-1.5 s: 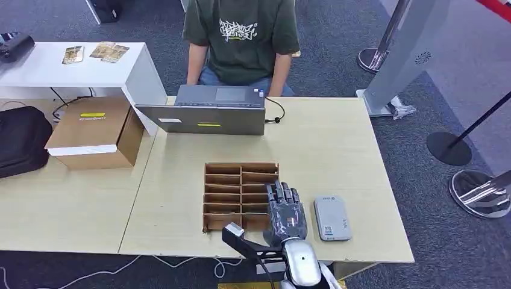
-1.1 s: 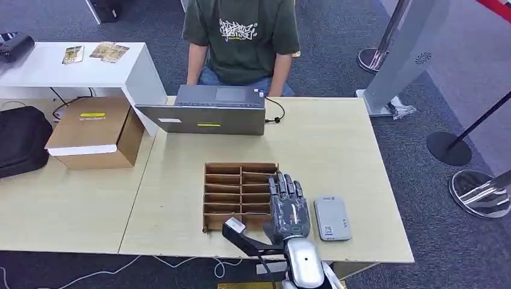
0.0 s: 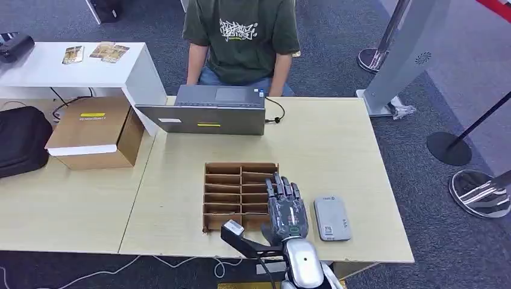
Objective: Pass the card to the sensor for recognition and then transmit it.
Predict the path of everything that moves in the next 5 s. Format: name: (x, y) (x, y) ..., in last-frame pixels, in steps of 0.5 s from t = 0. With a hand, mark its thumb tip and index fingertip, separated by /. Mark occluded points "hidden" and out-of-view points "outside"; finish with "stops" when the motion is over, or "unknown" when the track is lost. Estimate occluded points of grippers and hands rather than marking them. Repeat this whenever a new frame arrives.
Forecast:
gold printed card: (256, 214) (257, 213) (257, 211) (258, 210) (259, 210) (259, 210) (267, 207) stops
robot hand: (263, 225)/(268, 180) (265, 221)/(268, 185) (266, 217)/(268, 190) (267, 212)/(268, 195) (267, 212)/(267, 197) (267, 212)/(267, 197) (275, 206)/(275, 187) (269, 213)/(273, 182) (263, 220)/(271, 177) (258, 223)/(265, 177) (256, 225)/(260, 178)

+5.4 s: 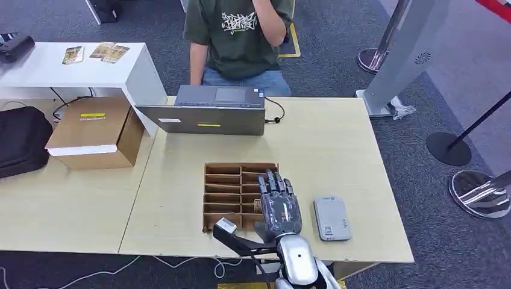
cardboard divider tray: (241, 197) (241, 197) (241, 199) (240, 200) (240, 201) (247, 193) (252, 186) stops
gold printed card: (266, 206) (266, 206) hidden hidden hidden hidden (294, 182) (344, 174) (358, 167) (339, 120) hidden
gold printed card: (223, 213) (223, 213) (222, 211) (222, 209) (221, 208) (228, 196) (233, 188) stops
robot hand: (256, 224)/(261, 176) (255, 228)/(259, 180) (256, 222)/(259, 185) (257, 216)/(259, 191) (258, 210)/(259, 196) (268, 194)/(271, 184) (290, 180)/(294, 172) (350, 175)/(351, 168) (365, 168)/(367, 161) (340, 117)/(342, 111) (315, 87)/(318, 78)
human hand on the left: outside outside outside outside (208, 89)/(200, 96) (207, 89)/(200, 95) (206, 89)/(199, 95) outside (184, 95)/(174, 97) outside outside
human hand on the right: outside (243, 39)/(240, 44) (244, 55)/(241, 60) (245, 70)/(242, 75) (246, 85)/(244, 91) (246, 83)/(246, 88) (252, 74)/(253, 80) (276, 47)/(272, 55) (284, 55)/(284, 65) (288, 61)/(300, 73) (285, 60)/(303, 66)

